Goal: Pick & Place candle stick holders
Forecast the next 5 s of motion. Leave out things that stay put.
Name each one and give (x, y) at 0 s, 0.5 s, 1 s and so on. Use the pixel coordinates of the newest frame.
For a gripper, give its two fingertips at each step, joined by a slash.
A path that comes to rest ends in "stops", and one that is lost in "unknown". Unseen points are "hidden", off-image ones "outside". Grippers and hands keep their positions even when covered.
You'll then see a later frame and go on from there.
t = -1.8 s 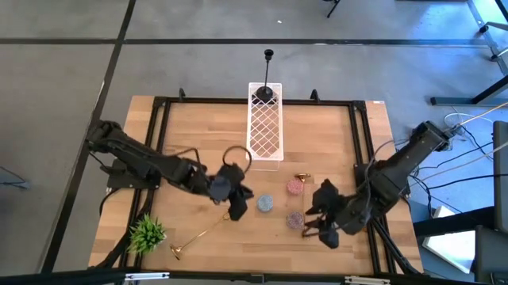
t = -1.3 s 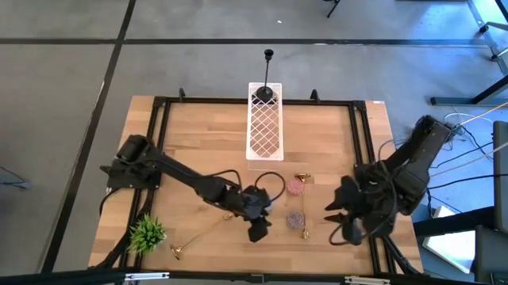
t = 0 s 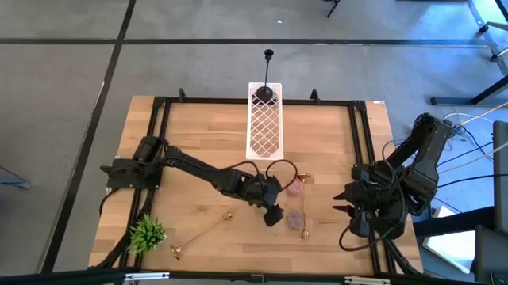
robot's left gripper: (276, 197)/(283, 211) (271, 200)/(275, 216) (267, 194)/(270, 210) (269, 197)/(273, 213) (277, 205)/(280, 221) (277, 206)/(279, 223) (260, 189)/(267, 203) (266, 197)/(270, 213) (277, 197)/(279, 215) (276, 203)/(277, 221) (272, 207)/(275, 226)

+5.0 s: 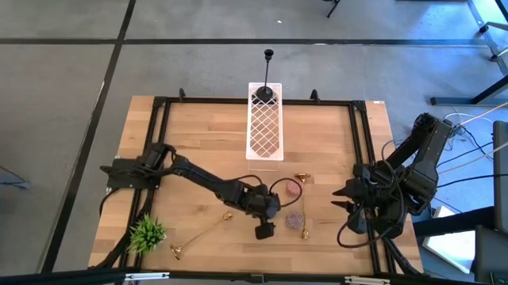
robot's left gripper: (272, 207)/(275, 226) (274, 205)/(277, 224) (284, 194)/(285, 215) (277, 196)/(276, 216) (276, 193)/(275, 213) (274, 198)/(272, 218) (275, 198)/(274, 217) (273, 201)/(274, 217) (276, 197)/(278, 213) (278, 181)/(280, 197) (269, 144)/(273, 159)

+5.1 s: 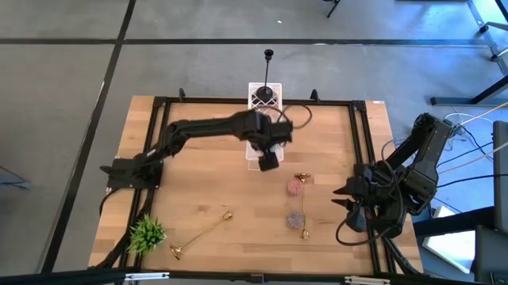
robot's right gripper: (332, 200)/(334, 193) (327, 193)/(330, 187) (326, 191)/(329, 184) (326, 191)/(329, 184) (325, 189)/(328, 183) stops

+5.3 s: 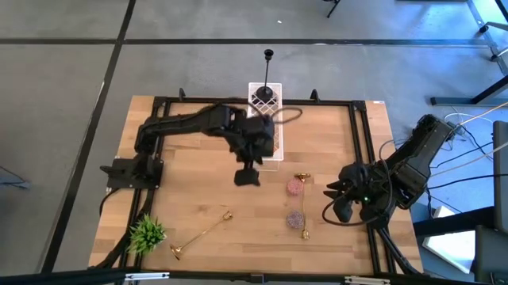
gold candlestick holder: (200, 235) (200, 235) (200, 235) (200, 235) (200, 235) (200, 235) (207, 203) (215, 172) (224, 141) (243, 101) (244, 75)
robot's left gripper: (261, 166)/(258, 186) (261, 195)/(266, 218) (220, 211)/(232, 230) (204, 239)/(213, 261) (200, 223)/(212, 241) (197, 226)/(209, 242) (207, 235)/(208, 236) (228, 187)/(229, 187) (225, 132)/(225, 132) (255, 103)/(255, 104) (246, 68)/(246, 68)
robot's right gripper: (324, 193)/(327, 187) (328, 209)/(329, 203) (324, 230)/(325, 222) (324, 233)/(324, 225) (324, 233)/(324, 225) (324, 234)/(324, 226) (324, 234)/(324, 226) (324, 233)/(324, 225) (325, 228)/(325, 220) (314, 187)/(317, 180) (299, 150)/(304, 146)

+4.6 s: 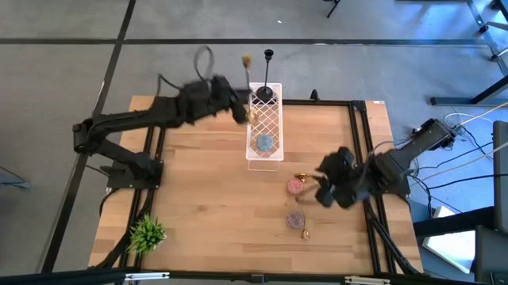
gold candlestick holder: (249, 89) (243, 71) (255, 78) (261, 83) (259, 86) stops
robot's left gripper: (252, 90)/(252, 90) (248, 72)/(248, 72) (260, 81)/(260, 81) (263, 79)/(263, 79) (263, 87)/(264, 88) (266, 91)/(266, 92) (262, 86)/(263, 87) (263, 88)/(263, 88) stops
robot's right gripper: (312, 176)/(315, 170) (298, 148)/(303, 143) (296, 138)/(301, 134) stops

